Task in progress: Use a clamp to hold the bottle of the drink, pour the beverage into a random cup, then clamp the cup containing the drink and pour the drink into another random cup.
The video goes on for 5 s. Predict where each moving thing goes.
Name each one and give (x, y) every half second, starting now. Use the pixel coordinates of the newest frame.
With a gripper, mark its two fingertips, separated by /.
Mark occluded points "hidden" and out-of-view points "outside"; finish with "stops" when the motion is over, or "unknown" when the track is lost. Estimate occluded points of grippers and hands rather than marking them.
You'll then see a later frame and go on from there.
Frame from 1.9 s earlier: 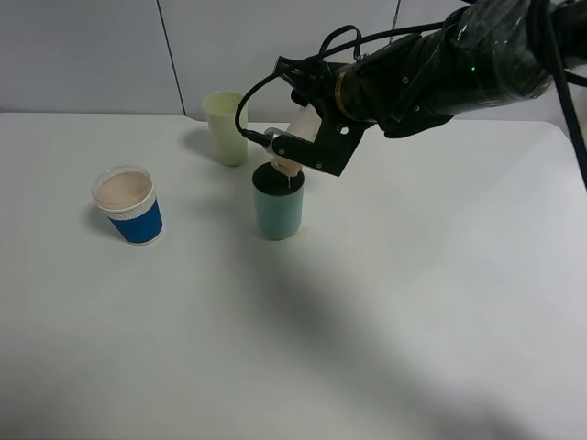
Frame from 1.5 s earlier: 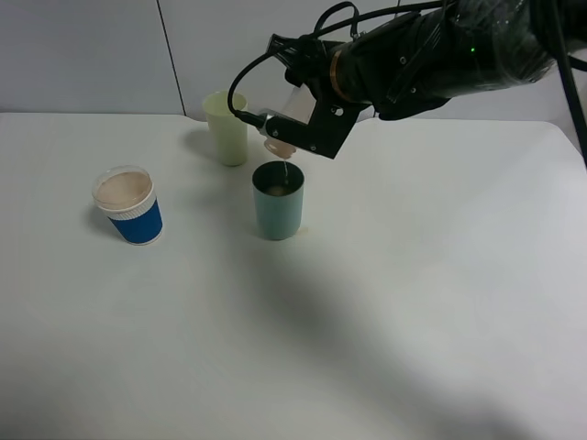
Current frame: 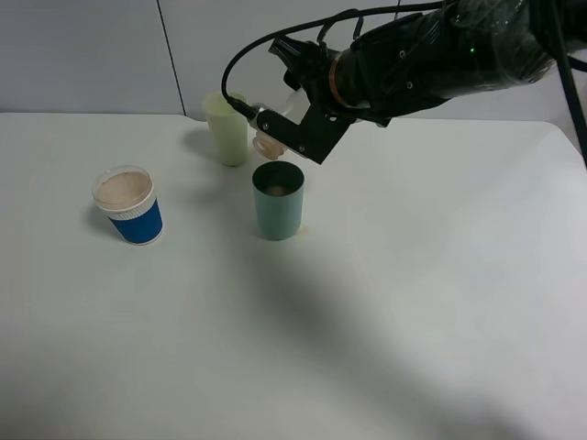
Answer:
clear bottle with pink label: (300, 104) (317, 90) (334, 75) (324, 53) (363, 82) (383, 105) (408, 125) (420, 142) (418, 158) (418, 156) (424, 155)
right gripper: (295, 104)/(285, 78) (317, 104)/(310, 78) (338, 103)/(336, 78) (307, 107)/(328, 87) (331, 132)/(361, 114) (351, 150)/(384, 133) (376, 163)/(412, 149) (385, 173)/(423, 161) (384, 184)/(423, 173) (384, 181)/(423, 170) (389, 179)/(429, 168)

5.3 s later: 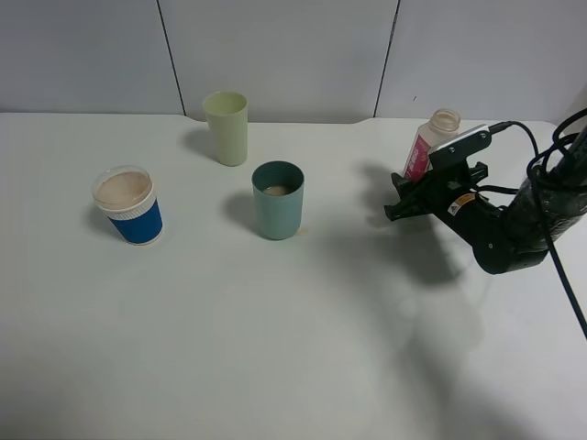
right gripper: (393, 178)/(432, 168) (393, 177)/(433, 168) (392, 171)/(440, 161) (393, 156)/(451, 146) (396, 141)/(455, 131) (394, 127)/(454, 117) (404, 112)/(460, 102) (425, 90)/(474, 82) (447, 72)/(492, 63) (497, 82)/(532, 72) (567, 109)/(585, 96)

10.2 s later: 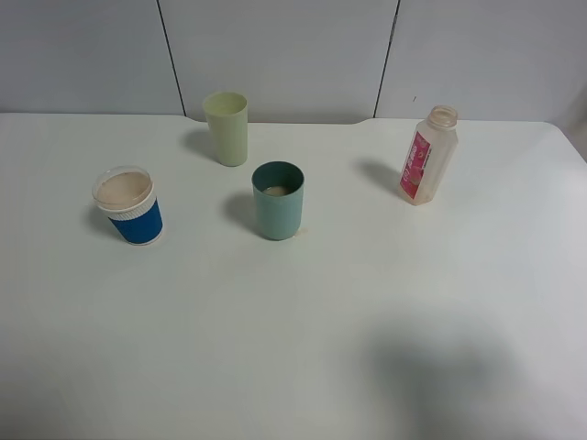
left gripper: outside outside outside (72, 106)/(145, 144) (142, 125)/(210, 157) (174, 150)/(242, 181) (189, 165)/(254, 195) (199, 178)/(262, 208) (205, 200)/(266, 235) (213, 207)/(272, 242) (229, 204)/(289, 239)

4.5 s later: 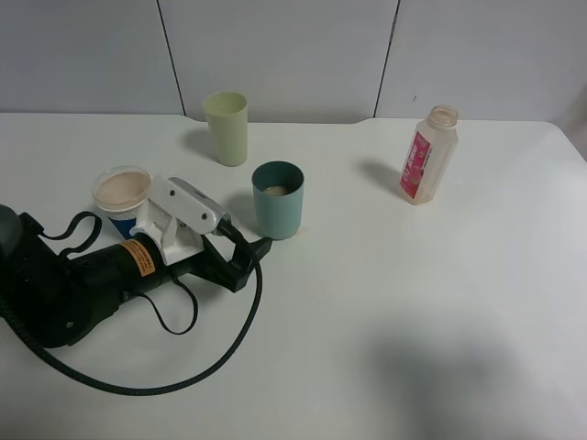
teal cup: (278, 201) (278, 201) (278, 201) (278, 201) (278, 201) (279, 200) (281, 199) (285, 197) (285, 178) (247, 121) (180, 74)
left gripper: (213, 207)/(271, 242) (229, 205)/(289, 240) (242, 192)/(303, 224) (249, 192)/(308, 223) (259, 185)/(317, 216) (265, 183)/(324, 214) (267, 183)/(325, 213) (274, 185)/(323, 212) (275, 171)/(321, 195) (238, 119)/(285, 141) (168, 80)/(218, 99)

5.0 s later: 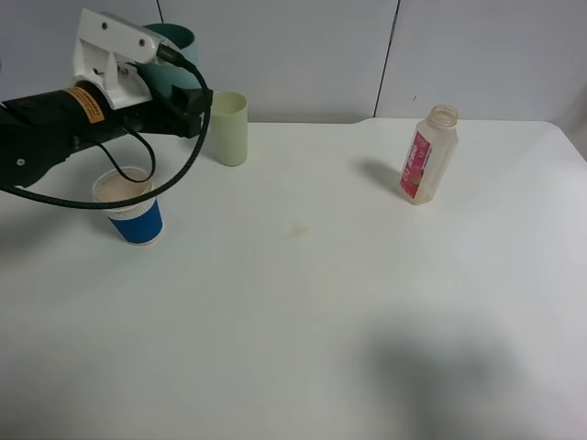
teal cup: (174, 71) (97, 60) (44, 62) (18, 99) (19, 128) (22, 139) (21, 143) (33, 146) (50, 147) (52, 150) (53, 152)
left gripper: (161, 78)/(212, 97) (84, 69)/(137, 86) (32, 71)/(87, 87) (7, 105)/(62, 121) (8, 129)/(63, 150) (16, 137)/(68, 163) (17, 138)/(68, 166) (30, 140)/(80, 169) (48, 138)/(96, 170) stops

